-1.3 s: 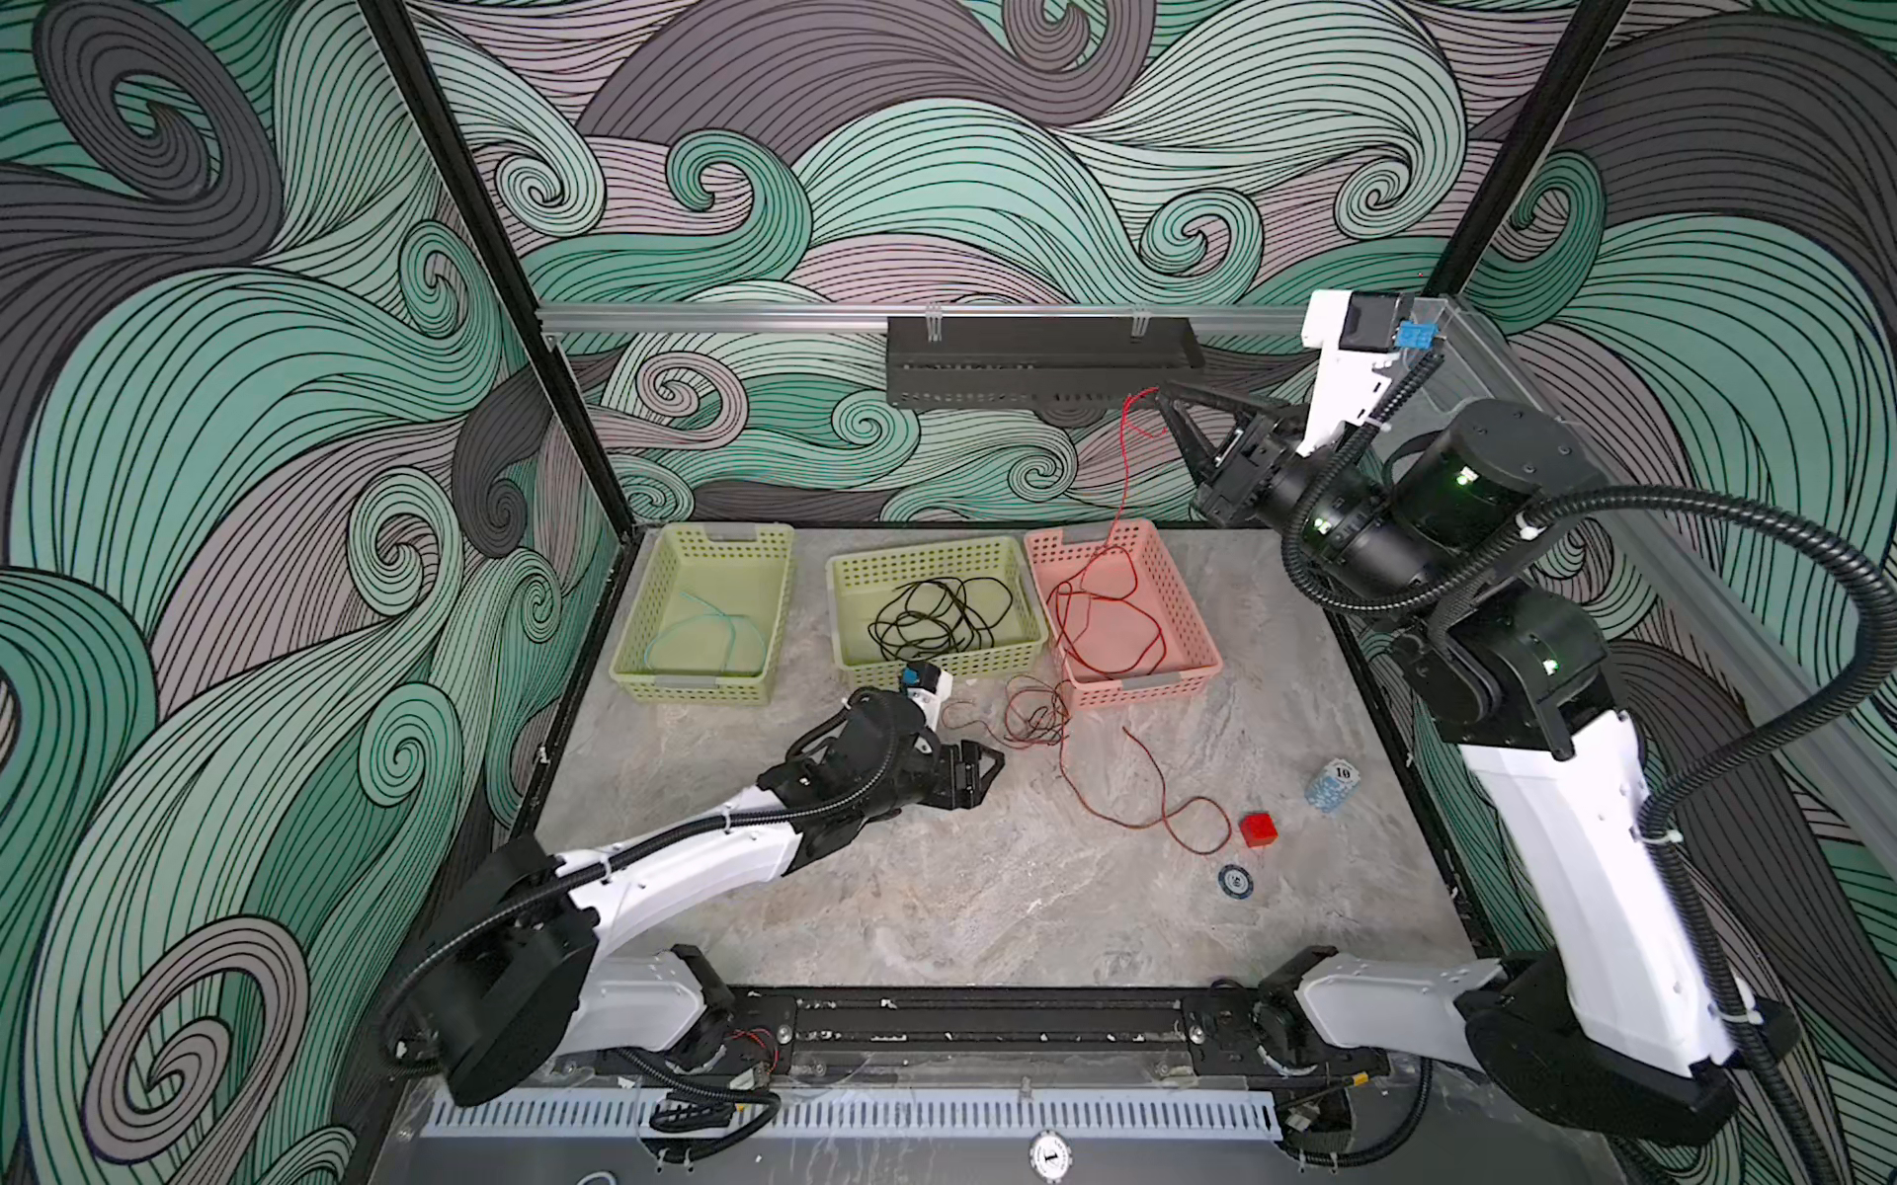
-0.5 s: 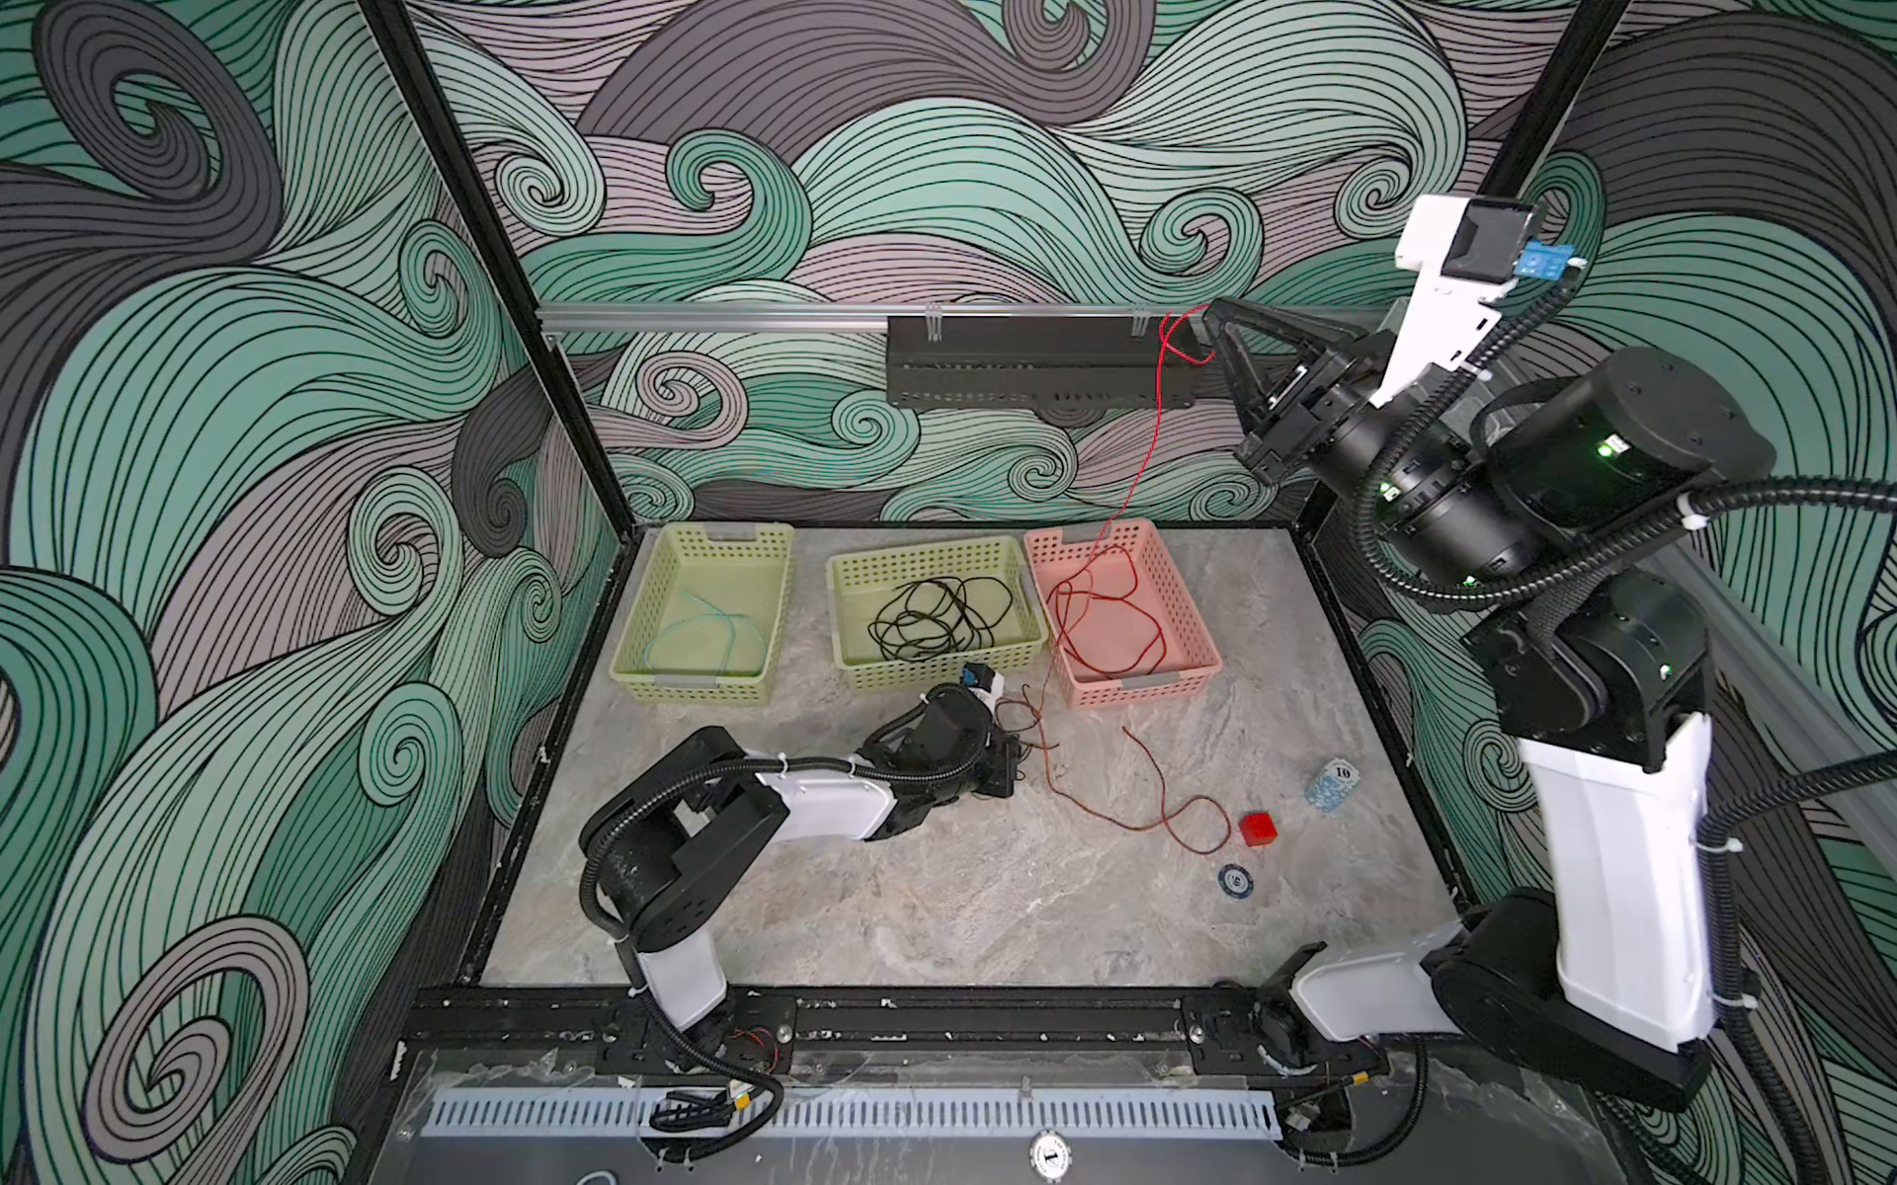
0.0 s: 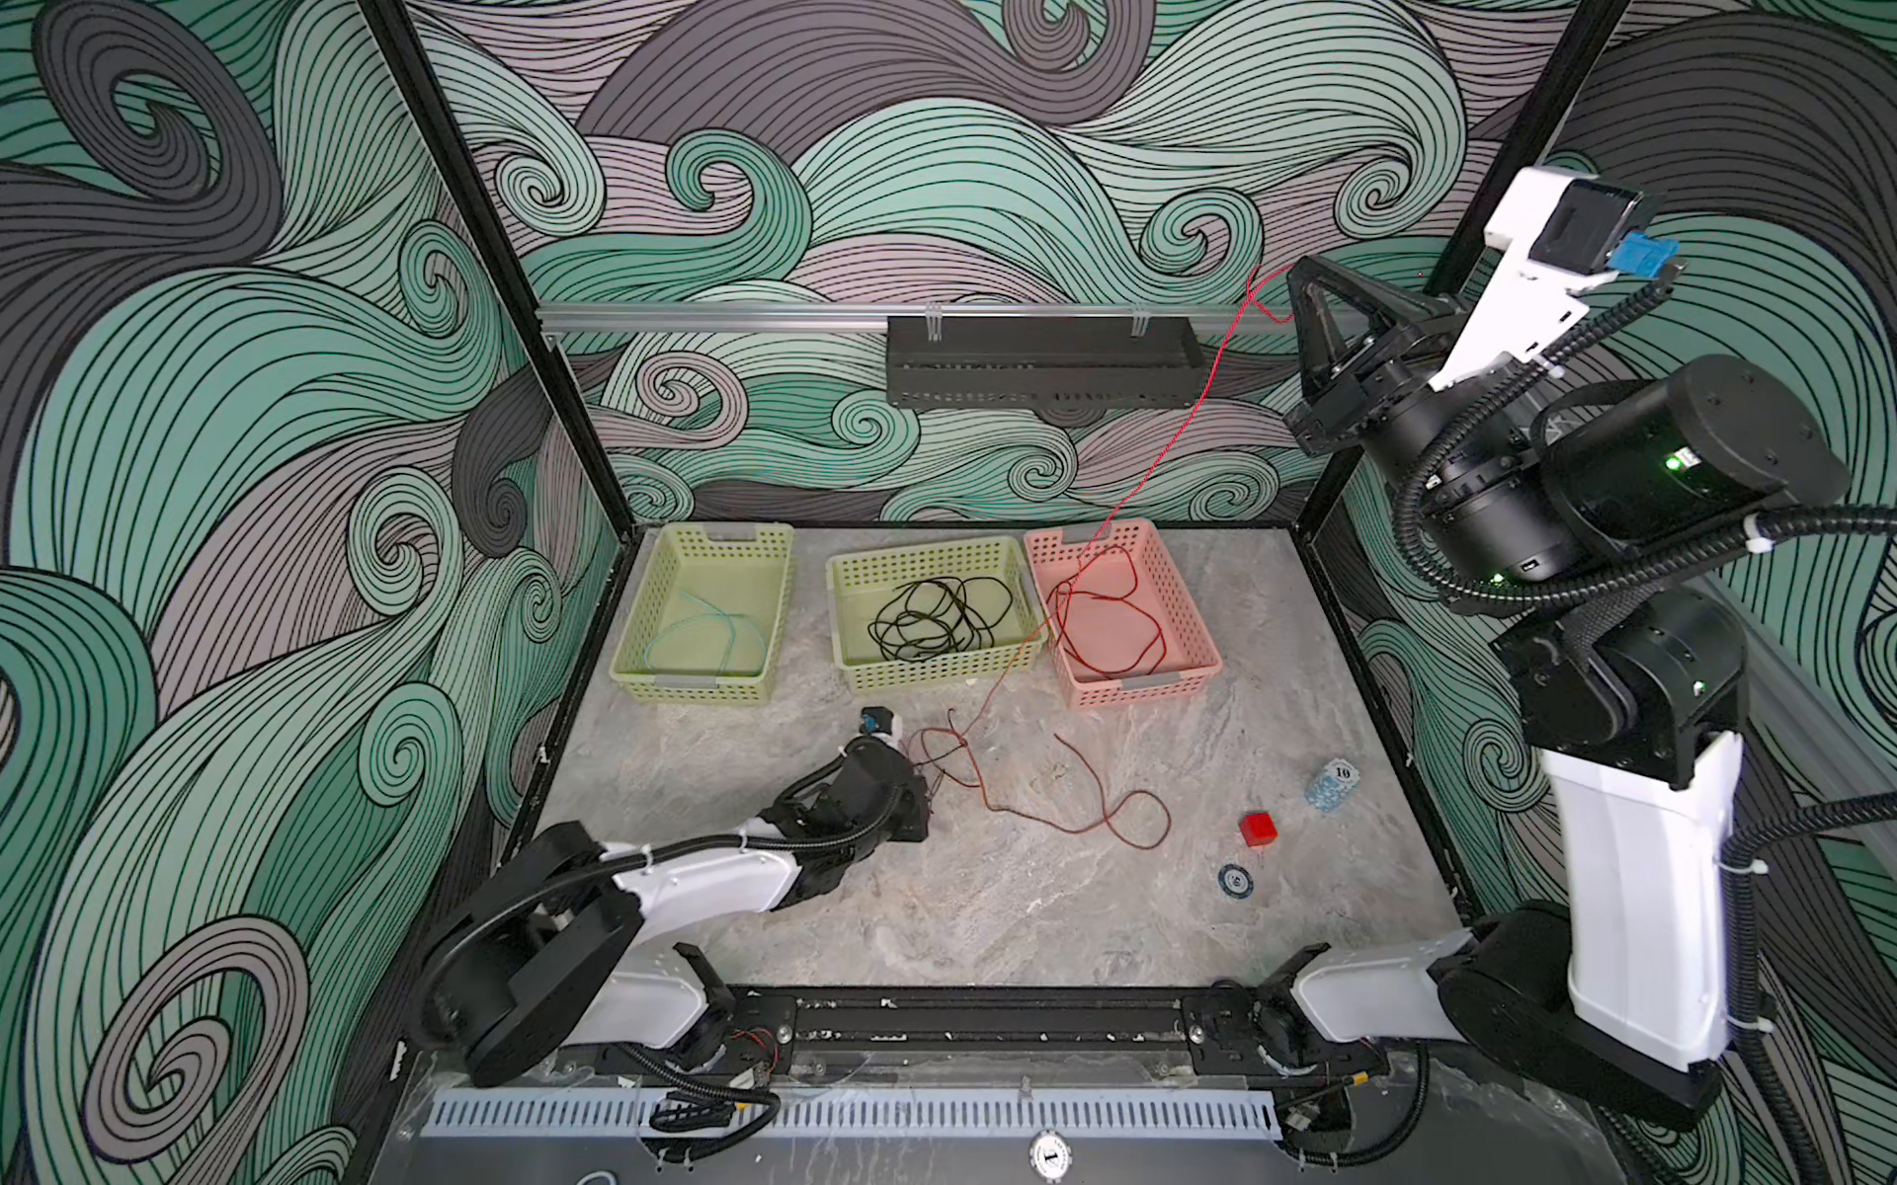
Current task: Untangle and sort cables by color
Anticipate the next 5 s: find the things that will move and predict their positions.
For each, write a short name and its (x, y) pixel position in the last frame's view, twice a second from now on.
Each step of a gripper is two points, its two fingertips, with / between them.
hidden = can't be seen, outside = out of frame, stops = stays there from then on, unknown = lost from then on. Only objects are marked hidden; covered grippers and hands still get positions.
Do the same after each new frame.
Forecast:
thin red cable: (1103, 527) (1018, 629) (933, 730) (862, 812) (847, 815) (861, 803) (955, 742) (1050, 682) (1141, 524) (1295, 394) (1224, 415)
red cable: (1052, 788) (1024, 796) (995, 805) (972, 812) (972, 815) (970, 814) (961, 812) (952, 810) stops
short black cable: (925, 761) (890, 769) (855, 776) (827, 780) (828, 773) (831, 772) (838, 778) (845, 785) (848, 782) (833, 788) (833, 788)
robot's left gripper: (917, 788)/(919, 788) (799, 746)/(800, 746) (819, 730)/(821, 730) (837, 742)/(838, 741) (836, 749)/(838, 749) (833, 748)/(835, 748) (770, 758)/(771, 757) (757, 761)/(759, 760) (769, 789)/(771, 788) (776, 807)/(778, 806) (785, 799)/(786, 798)
robot's right gripper: (1299, 266)/(1301, 265) (1334, 364)/(1336, 364) (1119, 695)/(1130, 696) (972, 778)/(1000, 744) (886, 793)/(900, 763) (913, 773)/(914, 772) (1107, 625)/(1109, 624) (1257, 543)/(1259, 543) (1313, 359)/(1315, 359) (1422, 157)/(1424, 157) (1326, 244)/(1328, 245)

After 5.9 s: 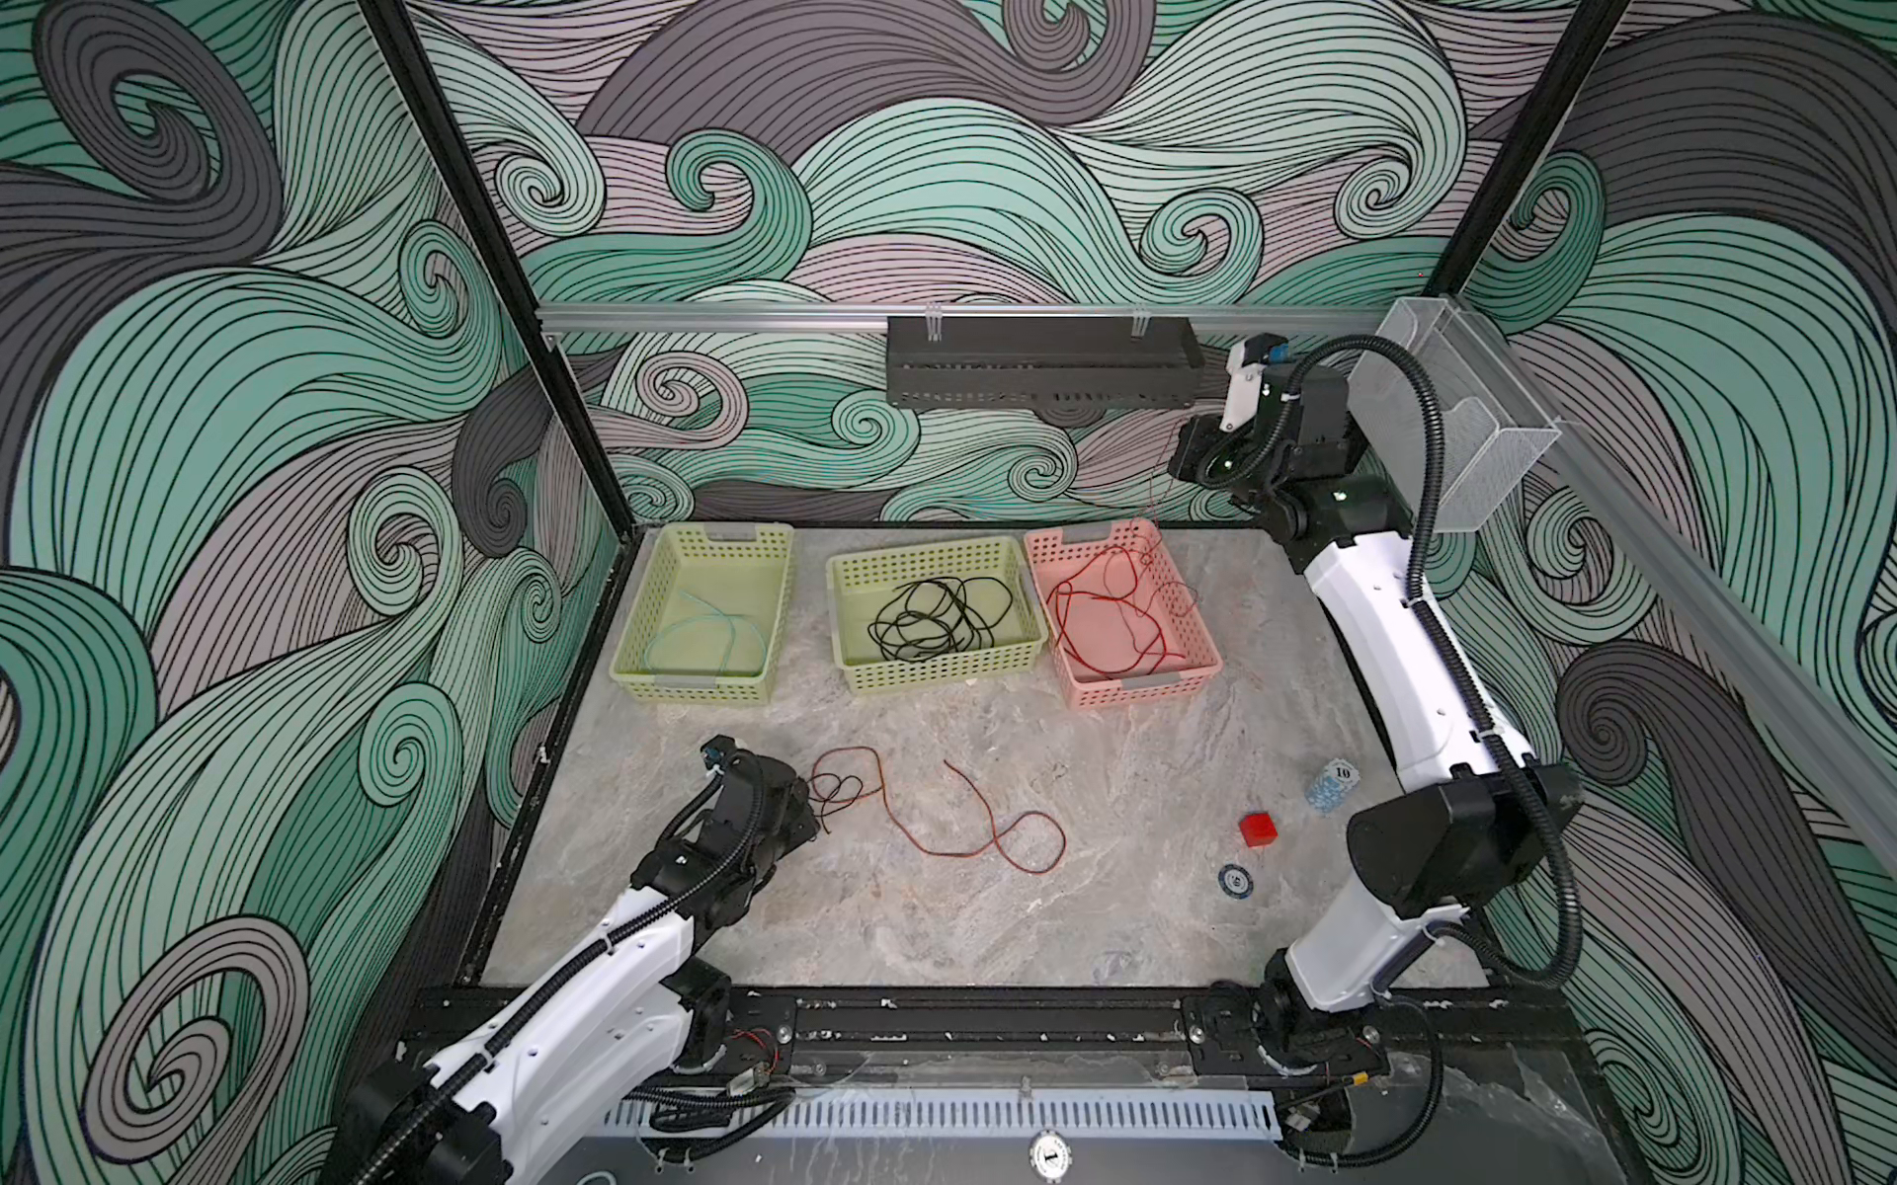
thin red cable: (1141, 554) (1124, 598) stops
short black cable: (833, 788) (833, 788) (826, 798) (807, 805) (830, 767) (864, 729) (873, 724) (884, 706) (924, 648) (947, 614) (942, 615)
robot's left gripper: (793, 805)/(795, 804) (800, 790)/(801, 789) (808, 760)/(810, 759) (792, 757)/(794, 756) (817, 750)/(818, 749) (866, 681)/(867, 680) (874, 674)/(875, 674) (837, 690)/(840, 690) (795, 730)/(833, 720) (796, 763)/(835, 748) (740, 802)/(781, 766)
robot's right gripper: (1187, 428)/(1189, 428) (1158, 520)/(1197, 526) (953, 715)/(982, 699) (884, 814)/(911, 797) (887, 783)/(916, 759) (885, 765)/(914, 716) (864, 725)/(866, 723) (912, 710)/(913, 709) (973, 593)/(974, 592) (960, 607)/(988, 592) (886, 826)/(914, 793)

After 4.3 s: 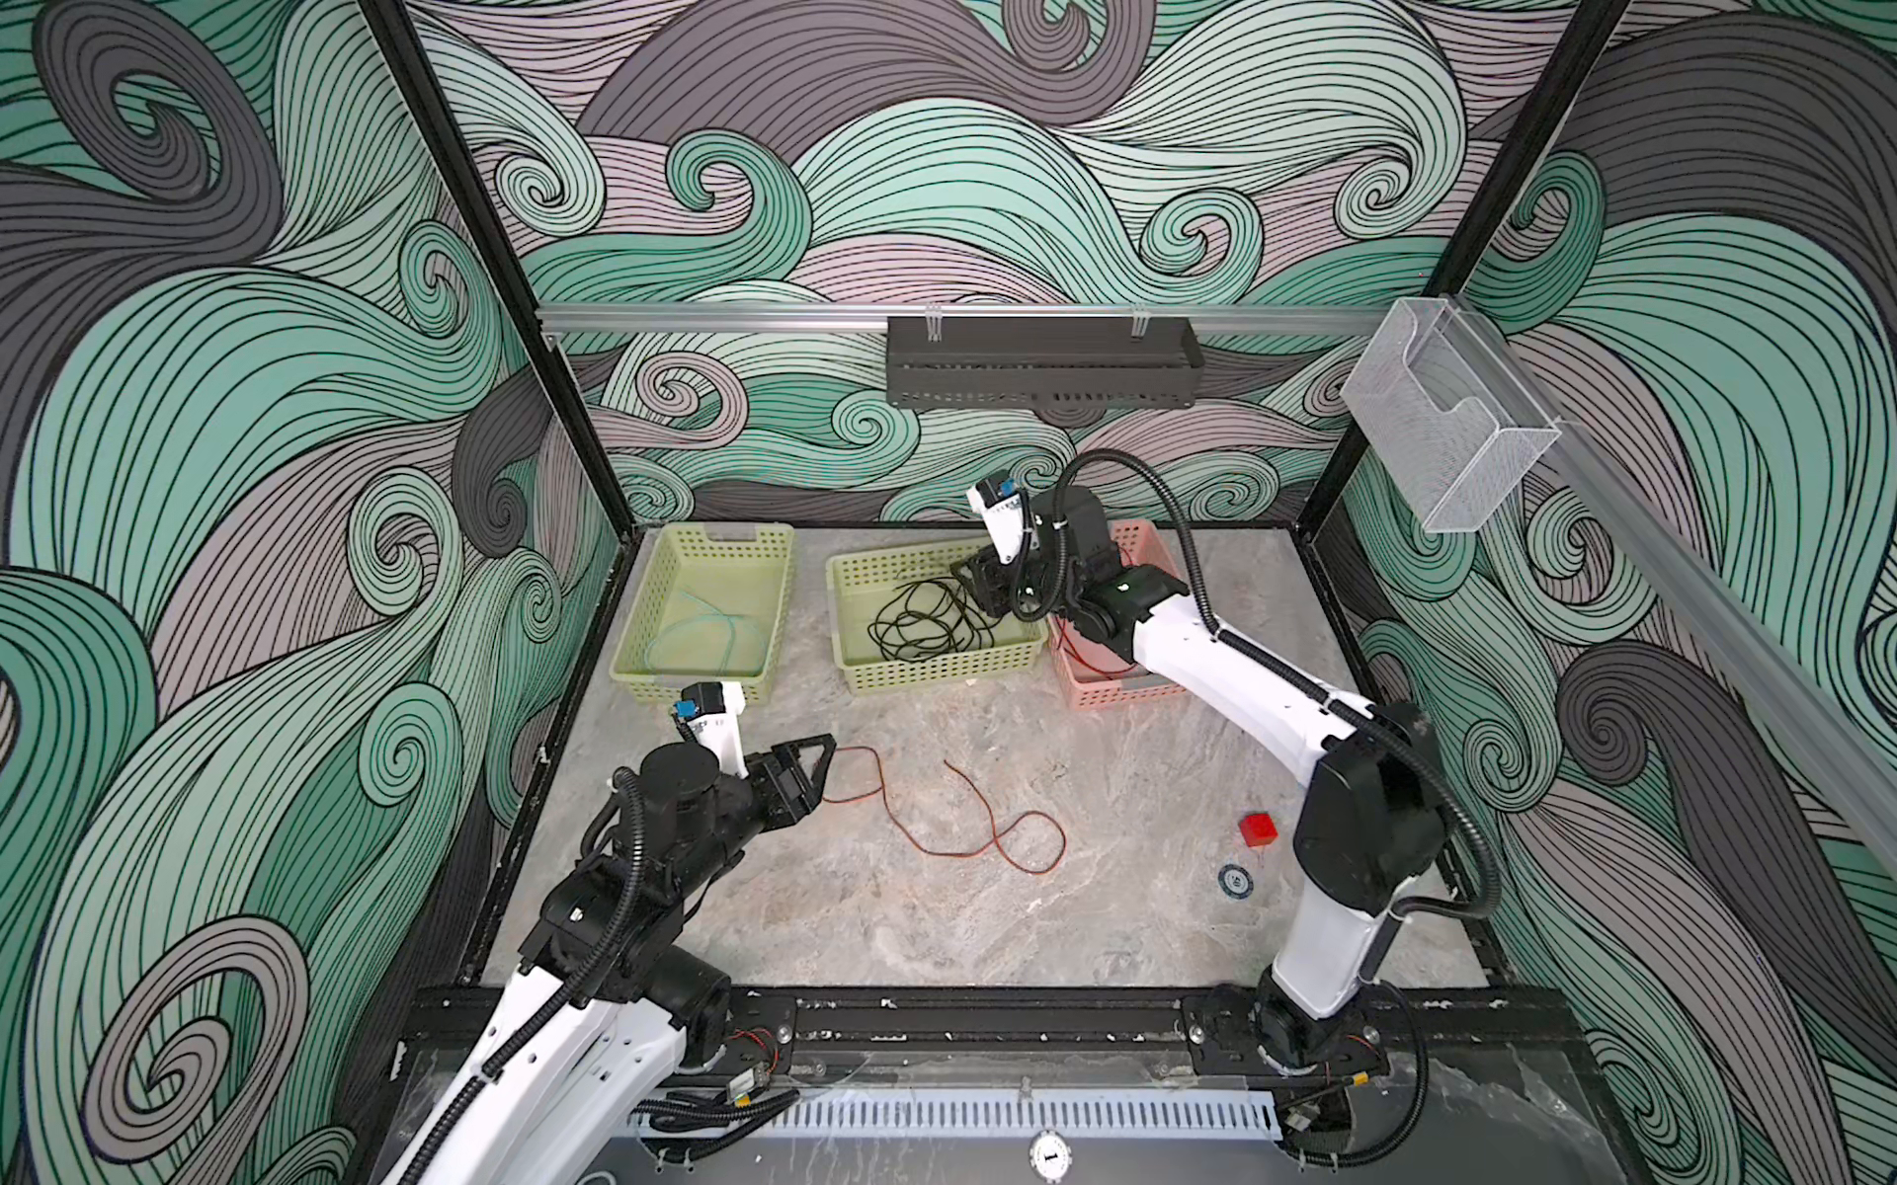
red cable: (945, 812) (945, 812) (945, 812) (945, 812) (945, 812) (945, 812) (945, 812) (948, 800) (1003, 588) (1107, 477) (1131, 557)
robot's left gripper: (795, 754)/(832, 741) (773, 778)/(813, 752) (715, 811)/(765, 762) (717, 820)/(771, 773) (697, 788)/(755, 744) (695, 786)/(754, 745) (696, 807)/(753, 762) (697, 810)/(753, 764) (699, 807)/(754, 761) stops
robot's right gripper: (953, 567)/(978, 555) (905, 756)/(932, 725) (885, 832)/(908, 809) (881, 813)/(888, 807) (897, 740)/(898, 739) (973, 581)/(976, 579) (877, 800)/(907, 775) (887, 801)/(889, 800) (998, 559)/(1000, 558) (1118, 440)/(1120, 440) (1132, 506)/(1133, 506)

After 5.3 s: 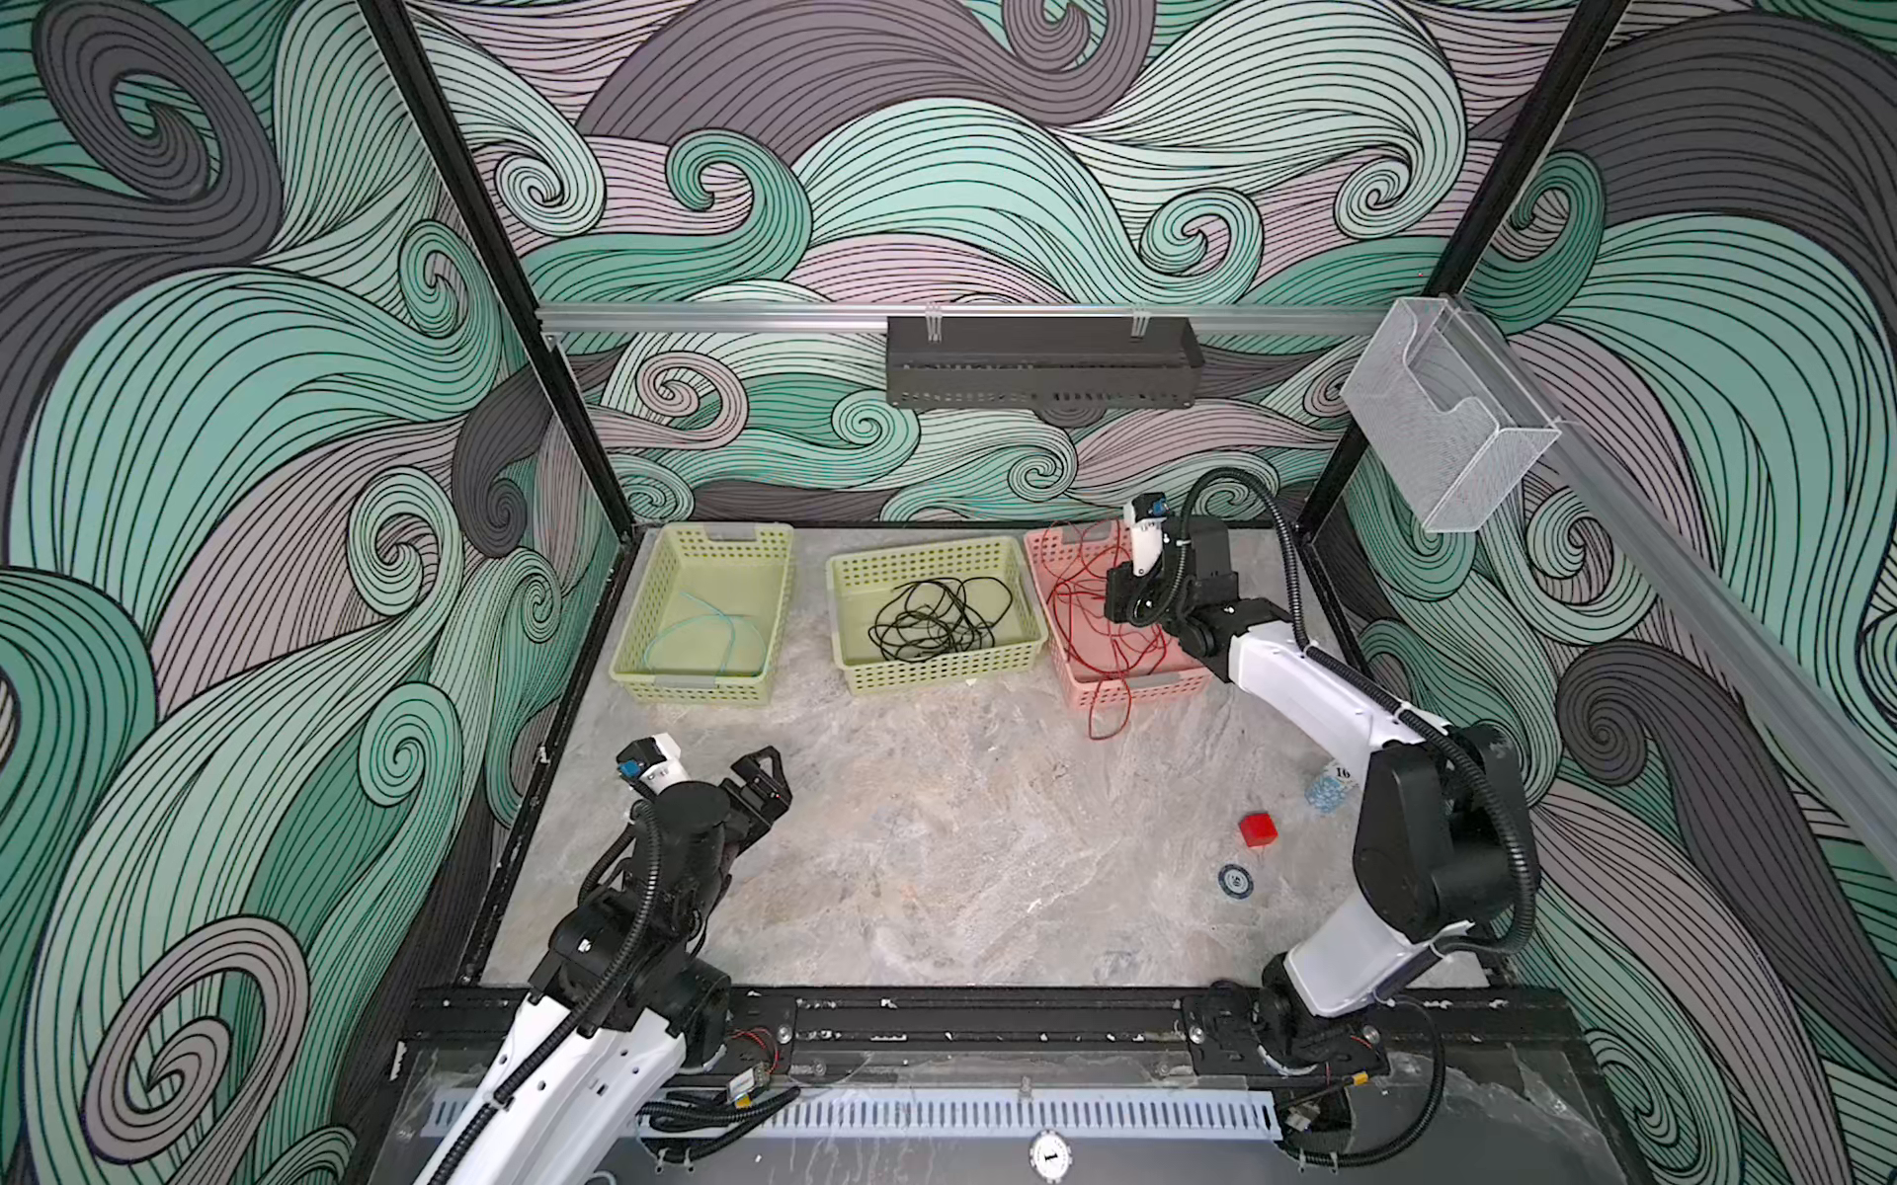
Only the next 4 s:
robot's left gripper: (721, 799)/(774, 754) (729, 788)/(781, 743) (731, 785)/(784, 741) (734, 784)/(787, 741) (716, 736)/(786, 703) (748, 754)/(823, 743) (707, 716)/(781, 719) (697, 684)/(766, 678) (700, 686)/(768, 678)
robot's right gripper: (1111, 573)/(1112, 573) (1135, 449)/(1136, 449) (1109, 532)/(1110, 531) (1120, 610)/(1137, 608) (1118, 584)/(1194, 579) (1090, 757)/(1155, 730) (1112, 719)/(1181, 687) (1180, 692)/(1253, 688) (1173, 677)/(1243, 675)

